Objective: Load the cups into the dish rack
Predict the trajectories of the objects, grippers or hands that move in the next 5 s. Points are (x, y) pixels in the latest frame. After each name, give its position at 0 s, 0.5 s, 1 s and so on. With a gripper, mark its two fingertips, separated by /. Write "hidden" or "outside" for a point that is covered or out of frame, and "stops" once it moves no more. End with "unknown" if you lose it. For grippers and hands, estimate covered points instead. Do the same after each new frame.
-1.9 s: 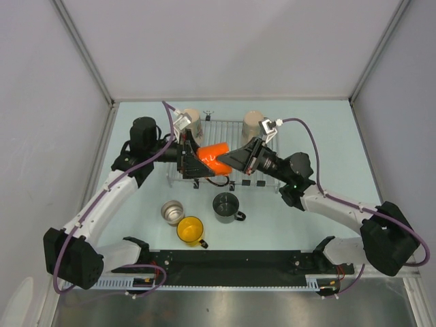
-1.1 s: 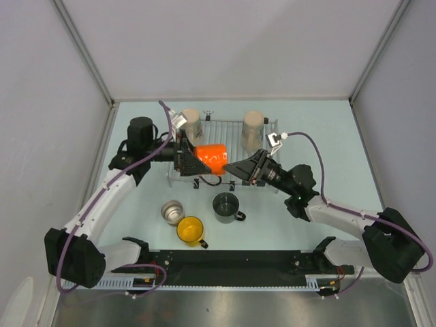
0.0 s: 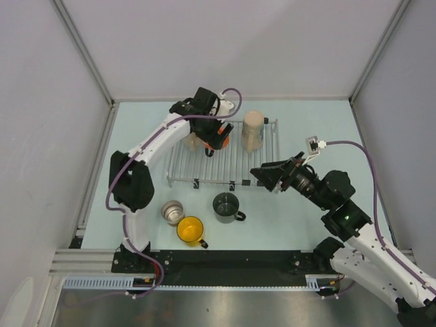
dark gray mug: (226, 208) (226, 208) (226, 208) (226, 208) (226, 208) (226, 208) (226, 208) (223, 206) (227, 182) (224, 166) (220, 161)
robot's left gripper: (205, 135)/(221, 148) (210, 141)/(224, 153) (211, 136)/(226, 150) (212, 127)/(228, 141) (187, 146)/(203, 166) (176, 164)/(192, 185) (174, 165)/(191, 185) (173, 162)/(191, 181) (179, 151)/(196, 167) (205, 160)/(206, 169) (213, 176)/(207, 190)
robot's right gripper: (252, 169)/(262, 164) (253, 173)/(264, 169) (253, 174)/(264, 170) (254, 175)/(265, 171) (228, 192)/(241, 185) (212, 214)/(224, 204) (209, 215)/(218, 208) (215, 209)/(215, 209) (227, 180)/(227, 180) (231, 159)/(231, 159) (229, 154)/(229, 154)

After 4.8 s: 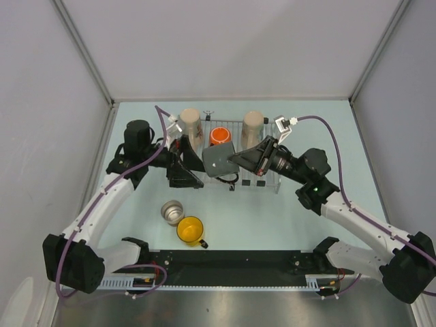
dark gray mug: (220, 161) (220, 161) (220, 162) (216, 163) (212, 163) (213, 163) (218, 159) (231, 153) (248, 154) (253, 158) (257, 162)
robot's left gripper: (209, 171)/(204, 184) (213, 176)/(207, 189) (211, 169)/(208, 180) (213, 164)/(210, 176) (210, 162)/(209, 173) (209, 163)/(212, 174) (207, 161)/(213, 173) (224, 144)/(235, 159) (236, 149)/(246, 166) (244, 154)/(253, 171) (247, 154)/(256, 172)
robot's right gripper: (229, 156)/(229, 156) (229, 154)/(229, 154) (230, 160)/(230, 160) (225, 159)/(225, 159) (221, 160)/(221, 160) (223, 164)/(223, 164) (233, 166)/(233, 166) (260, 161)/(266, 157) (273, 163)/(283, 161) (277, 163)/(287, 162) (279, 164)/(289, 163)

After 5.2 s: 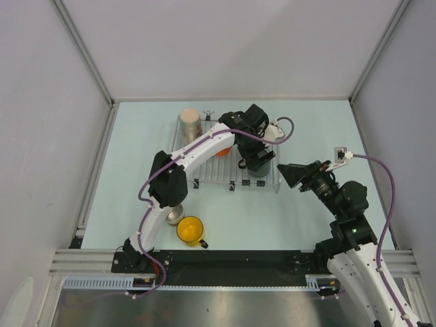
yellow mug: (191, 231) (191, 231) (191, 231) (191, 231) hidden (216, 198) (223, 189) (225, 177) (216, 172) (212, 169) (209, 167)
robot's left gripper: (248, 153)/(257, 171) (225, 137)/(237, 158) (177, 167)/(192, 187) (157, 162)/(176, 176) (153, 162)/(173, 174) (158, 162)/(176, 175) (187, 156)/(194, 171) (209, 171)/(210, 183) (214, 174)/(213, 187) (207, 169)/(208, 179) (203, 162)/(205, 171)
robot's right gripper: (279, 164)/(288, 164) (268, 168)/(278, 169) (203, 206)/(215, 195) (179, 243)/(189, 227) (183, 244)/(188, 236) (193, 223)/(193, 223) (231, 177)/(231, 177) (226, 173)/(226, 173) (220, 170)/(220, 170) (216, 168)/(216, 168) (212, 168)/(212, 167)

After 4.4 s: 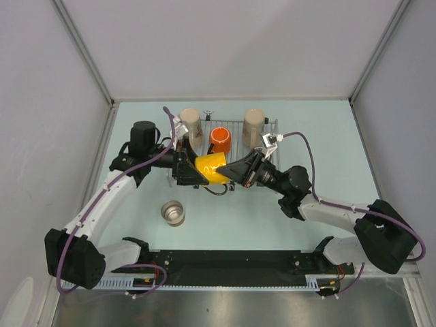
yellow mug: (213, 170) (209, 167) (206, 165) (208, 159) (213, 157) (218, 158) (221, 159) (221, 160) (218, 158) stops
robot's left gripper: (208, 170)/(209, 180) (205, 163)/(206, 173) (202, 162)/(204, 172) (197, 148)/(207, 159) (207, 154)/(218, 164) (211, 152)/(223, 163) (215, 153)/(226, 166) (214, 153)/(226, 168) (210, 140)/(223, 158) (196, 147)/(211, 167) (163, 151)/(183, 164)
robot's right gripper: (217, 169)/(217, 169) (214, 166)/(213, 166) (215, 181)/(215, 179) (235, 175)/(236, 170) (244, 179)/(249, 175) (250, 179)/(255, 177) (250, 180)/(254, 178) (250, 180)/(255, 178) (248, 181)/(254, 179) (228, 198)/(236, 192) (197, 217)/(207, 204)

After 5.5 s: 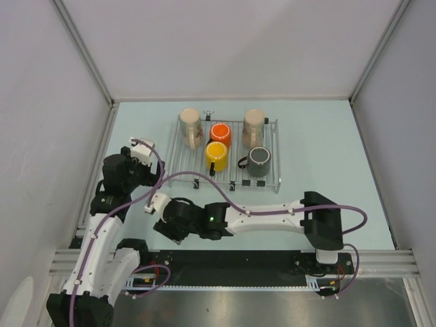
cream metal cup with brown band: hidden hidden hidden (217, 176) (217, 177) (216, 178) (214, 177) (209, 170) (202, 159) (194, 151) (188, 162)
robot's left gripper: (141, 161)/(164, 170) (131, 163)/(155, 169) (136, 163)/(158, 169) (167, 149)/(176, 160) (211, 178)/(206, 192) (216, 184)/(210, 197) (215, 183)/(212, 193) (206, 169)/(205, 178) (200, 159)/(201, 167) (187, 145)/(194, 155) (179, 158)/(189, 170)
robot's right gripper: (168, 233)/(175, 219) (160, 227)/(166, 215) (169, 217)/(169, 217) (216, 179)/(216, 179) (226, 173)/(226, 173) (225, 172)/(225, 172) (219, 175)/(219, 175) (216, 171)/(216, 171) (209, 170)/(210, 169) (215, 181)/(220, 177) (228, 176)/(232, 168)

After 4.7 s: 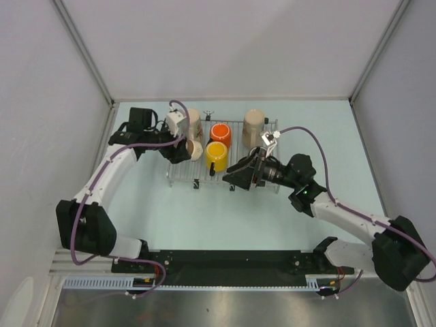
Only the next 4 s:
cream metal cup with brown band: (191, 150) (189, 164) (194, 164) (194, 163) (193, 162) (192, 161) (189, 161) stops
robot's left gripper: (181, 146)/(191, 157) (179, 160)/(189, 172) (181, 156)/(193, 172) (180, 144)/(195, 161) (180, 139)/(196, 154) (176, 136)/(193, 150) (163, 138)/(182, 150) (165, 141)/(184, 155) (167, 141)/(186, 156)
robot's right gripper: (223, 177)/(227, 169) (228, 177)/(232, 170) (228, 177)/(232, 170) (228, 178)/(232, 171) (227, 179)/(231, 171) (227, 179)/(231, 172) (226, 179)/(231, 172) (225, 179)/(233, 172) (233, 165)/(254, 160)

